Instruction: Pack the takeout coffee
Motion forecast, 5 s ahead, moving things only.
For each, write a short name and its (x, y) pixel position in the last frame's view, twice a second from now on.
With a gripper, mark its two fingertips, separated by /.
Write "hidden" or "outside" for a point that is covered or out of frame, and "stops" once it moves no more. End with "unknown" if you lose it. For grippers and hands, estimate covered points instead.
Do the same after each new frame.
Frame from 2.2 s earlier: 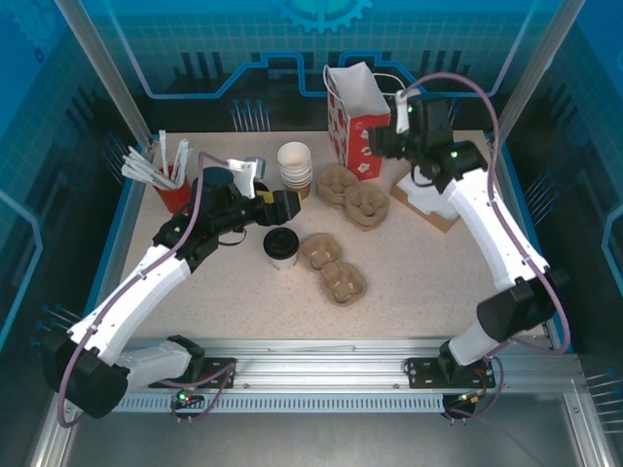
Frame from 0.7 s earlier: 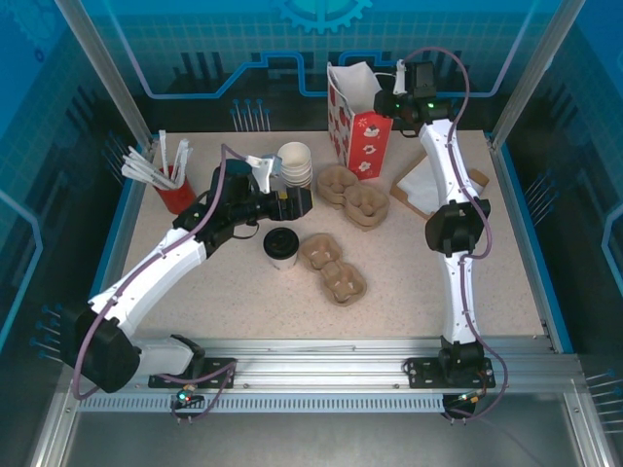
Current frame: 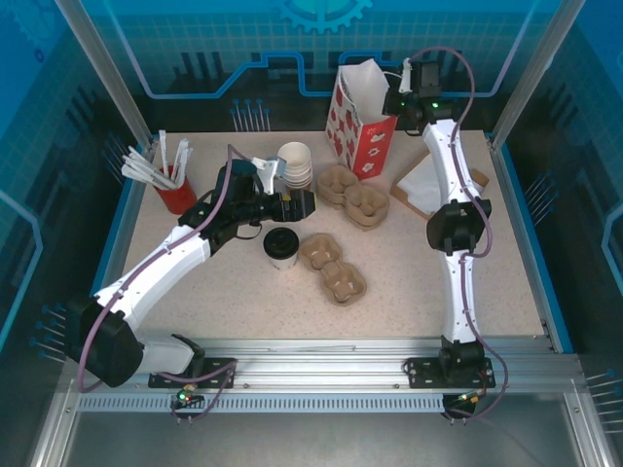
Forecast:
red and white paper bag: (362, 121) (380, 83) (393, 168) (407, 253) (399, 225) (395, 214) stops
stack of pulp cup carriers: (352, 197) (352, 197) (352, 197) (352, 197) (348, 193) (345, 191) (343, 190) stops
robot's left gripper: (290, 200)/(315, 200) (290, 198)/(315, 200) (277, 204)/(301, 209) (273, 214)/(297, 218) (274, 214)/(298, 218) (275, 215)/(299, 218) (276, 216)/(300, 219) (276, 216)/(300, 219) (271, 219)/(297, 223) (246, 226)/(273, 223) (238, 230)/(265, 228)
robot's right gripper: (388, 100)/(389, 100) (415, 64)/(416, 65) (428, 158)/(429, 157) (430, 218)/(431, 218) (415, 195)/(416, 195) (410, 186)/(411, 186) (409, 195)/(410, 195) (405, 197)/(415, 195) (401, 197)/(423, 189) (338, 279)/(354, 260) (323, 280)/(339, 267)

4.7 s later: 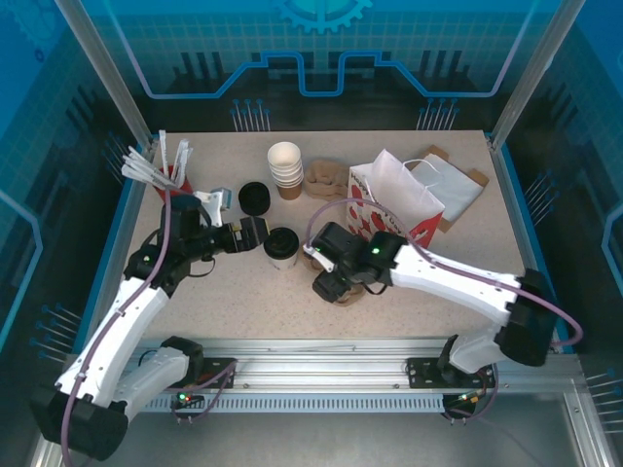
brown pulp cup carrier: (333, 269) (333, 269) (333, 269) (333, 269) (333, 268) (334, 256) (318, 204) (330, 172) (366, 165) (402, 158) (406, 161)
robot's left gripper: (240, 229)/(267, 226) (238, 230)/(265, 228) (238, 231)/(265, 229) (239, 232)/(265, 230) (240, 233)/(266, 232) (241, 233)/(267, 232) (237, 221)/(260, 216) (275, 183)/(298, 182) (336, 152)/(354, 158) (360, 156)/(373, 164) (365, 165)/(372, 168)
robot's right gripper: (323, 286)/(338, 269) (323, 277)/(339, 266) (325, 272)/(340, 263) (325, 272)/(339, 263) (326, 272)/(338, 263) (333, 261)/(340, 257) (306, 207)/(313, 202) (367, 131)/(376, 127) (404, 143)/(412, 141) (406, 158)/(413, 156) (404, 156)/(412, 154)

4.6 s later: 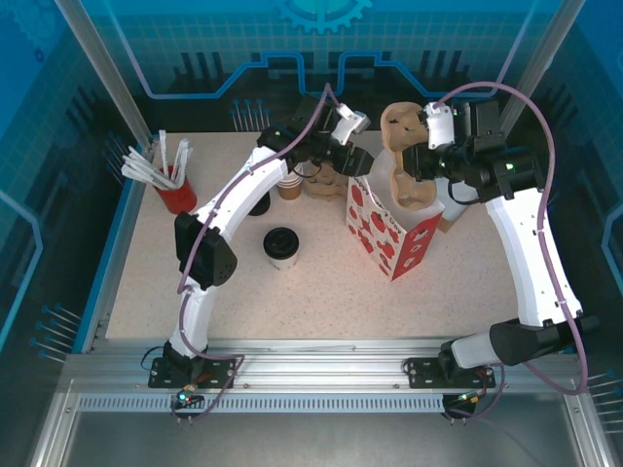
brown pulp cup carrier: (409, 157) (406, 162) (403, 167) (400, 172) (401, 178) (402, 184) (401, 190) (402, 196) (402, 200) stops
robot's right gripper: (406, 158)/(413, 156) (403, 156)/(410, 154) (396, 162)/(403, 159) (397, 174)/(404, 171) (398, 182)/(404, 179) (399, 186)/(405, 184) (401, 194)/(407, 191) (399, 199)/(405, 197) (400, 203)/(406, 200) stops

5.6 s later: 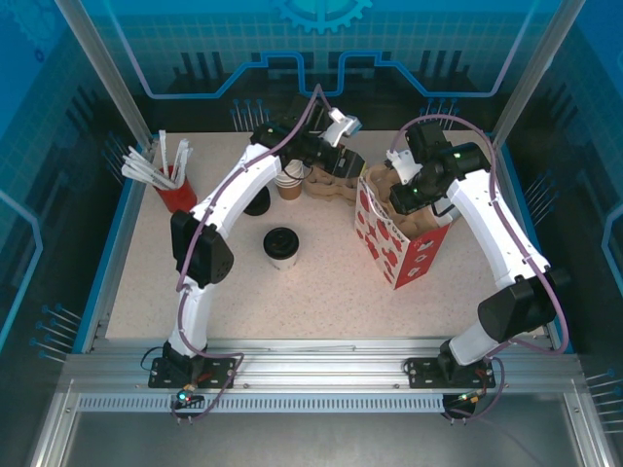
red and white paper bag: (400, 224) (400, 224) (401, 225) (401, 227) (400, 228) (396, 227) (388, 227) (383, 229) stops
brown pulp cup carrier: (401, 201) (401, 201) (402, 202) (403, 205) (402, 207) (397, 210) (388, 214) (382, 219) (384, 220) (385, 221) (381, 229)
robot's left gripper: (354, 165)/(364, 170) (356, 165)/(365, 169) (355, 164)/(365, 168) (354, 163)/(364, 167) (354, 163)/(364, 167) (351, 159)/(366, 164) (307, 142)/(328, 146) (288, 163)/(310, 167) (286, 165)/(308, 169) stops
robot's right gripper: (398, 205)/(404, 202) (398, 205)/(404, 202) (399, 207)/(405, 204) (399, 208)/(405, 205) (399, 215)/(405, 213) (390, 216)/(396, 213) (379, 221)/(385, 218) (373, 230)/(378, 226) (379, 226)/(385, 221) (379, 225)/(385, 220) (377, 232)/(383, 228)

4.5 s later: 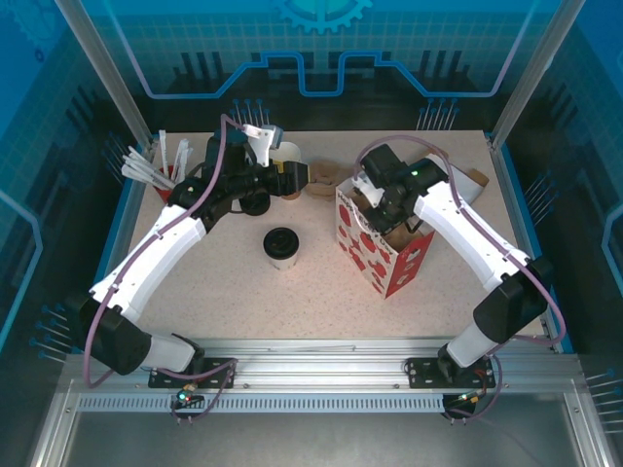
red and white paper bag: (384, 232) (381, 232) (378, 232) (369, 233) (365, 232) (369, 231) stops
brown pulp cup carrier: (385, 221) (381, 229) (378, 238) hidden (367, 247) hidden hidden hidden hidden hidden hidden
robot's left gripper: (286, 167)/(308, 170) (286, 168)/(308, 171) (282, 173)/(304, 177) (280, 175)/(302, 179) (279, 182)/(301, 186) (278, 185)/(300, 189) (274, 188)/(296, 192) (223, 206)/(247, 201) (193, 237)/(215, 222) (200, 239)/(222, 225) (202, 239)/(223, 225)
robot's right gripper: (379, 225)/(385, 220) (377, 232)/(383, 228) (372, 245)/(378, 241) (358, 256)/(365, 250) (352, 256)/(368, 244) (349, 237)/(369, 221) (352, 187)/(377, 170) (285, 190)/(310, 162) (264, 246)/(283, 219) (272, 252)/(292, 227) (273, 252)/(291, 229)

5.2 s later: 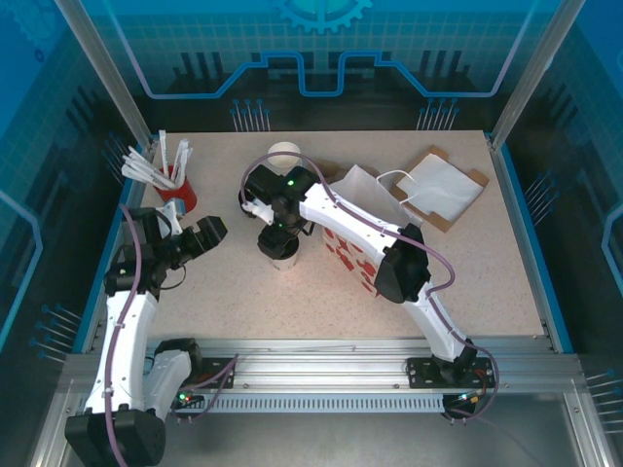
white coffee cup with black lid: (281, 248) (281, 248) (281, 248) (283, 248) (304, 235) (337, 212) (371, 190) (383, 190) (381, 204) (379, 219) (379, 222)
robot's left gripper: (203, 239)/(224, 226) (203, 239)/(225, 226) (204, 238)/(225, 226) (206, 238)/(226, 226) (206, 238)/(226, 225) (223, 209)/(243, 202) (288, 184)/(310, 187) (313, 178)/(332, 186) (321, 176)/(339, 185) (335, 176)/(347, 182) (341, 178)/(346, 181)
robot's right gripper: (274, 252)/(290, 230) (273, 254)/(289, 232) (274, 253)/(288, 234) (275, 253)/(288, 234) (272, 242)/(286, 223) (298, 186)/(316, 165) (385, 170)/(409, 155) (382, 202)/(404, 187) (374, 216)/(394, 203) (373, 221)/(393, 208) (372, 223)/(392, 209)

